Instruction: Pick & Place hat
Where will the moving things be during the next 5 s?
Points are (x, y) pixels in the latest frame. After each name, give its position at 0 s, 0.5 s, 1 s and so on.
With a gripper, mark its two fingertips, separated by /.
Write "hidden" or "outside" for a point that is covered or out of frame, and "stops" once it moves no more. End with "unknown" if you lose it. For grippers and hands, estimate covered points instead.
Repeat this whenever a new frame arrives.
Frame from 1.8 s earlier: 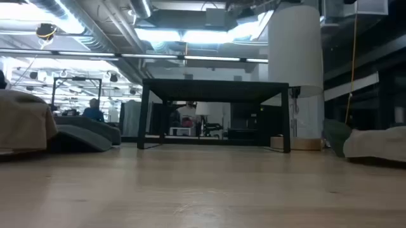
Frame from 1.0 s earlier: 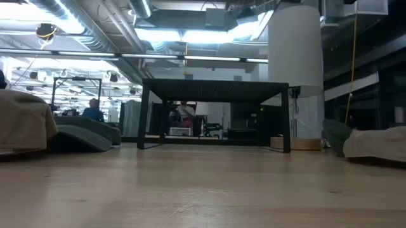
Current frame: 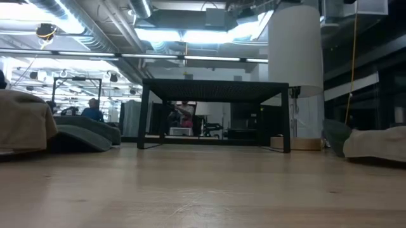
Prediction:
robot's right gripper: outside outside outside outside (256, 9)/(255, 12) outside outside/(263, 3) (269, 6)/(266, 10) (277, 22)/(274, 26) outside outside

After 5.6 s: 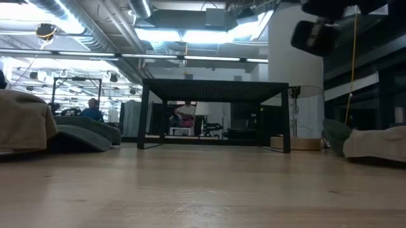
tan baseball cap: (391, 144) (391, 144) (391, 144) (391, 144) (391, 144) (391, 144) (391, 144) (391, 144) (391, 147) (364, 143) (330, 137)
robot's right gripper: outside outside outside outside outside outside outside outside outside outside (296, 111)/(295, 112)

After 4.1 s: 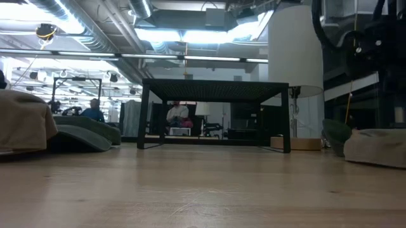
tan baseball cap: (391, 148) (357, 142) (324, 136) (325, 141) (326, 145) (327, 149) (327, 149) (320, 128) (300, 142) (271, 146) (244, 145)
robot's right gripper: outside (403, 162)/(403, 162) (279, 102)/(279, 103) (321, 82)/(317, 86) outside outside outside outside outside (372, 143)/(379, 150) (378, 120)/(378, 121)

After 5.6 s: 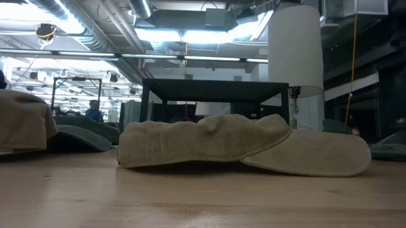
tan baseball cap: (244, 145) (244, 145) (244, 145) (244, 145) (243, 145) (234, 147) (219, 97) (209, 27) (219, 5) (231, 50) (191, 33)
robot's right gripper: (380, 122)/(402, 137) (392, 123)/(404, 141) (360, 122)/(369, 141) (338, 130)/(348, 148) (323, 131)/(333, 148) (316, 132)/(316, 133) (294, 51)/(294, 53) outside (288, 3)/(288, 4) outside outside

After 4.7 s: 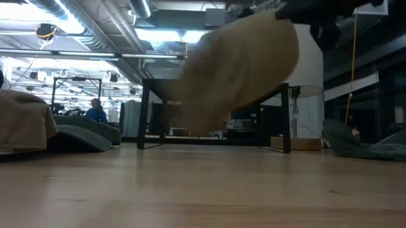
tan baseball cap: (233, 73) (170, 13) (181, 8) (214, 20) (212, 22) (208, 22) (197, 13) (192, 10) (186, 15) (179, 19) (173, 16)
robot's left gripper: outside outside outside outside (175, 10)/(180, 4) (173, 29)/(179, 24) (177, 24)/(184, 17) (180, 22)/(185, 16) (189, 8)/(189, 8) outside outside
robot's right gripper: (277, 16)/(277, 17) outside outside outside outside outside outside outside outside outside outside

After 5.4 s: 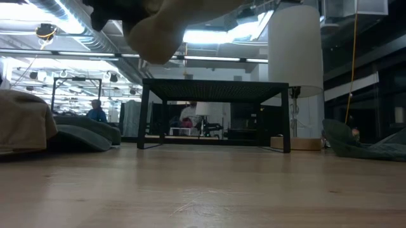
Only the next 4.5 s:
tan baseball cap: (174, 15) (188, 11) (193, 14) (195, 15) (193, 10) (192, 5) hidden hidden hidden hidden
robot's left gripper: (149, 23)/(150, 21) (162, 27)/(170, 17) (186, 14)/outside (193, 19)/(198, 13) outside outside outside outside outside outside

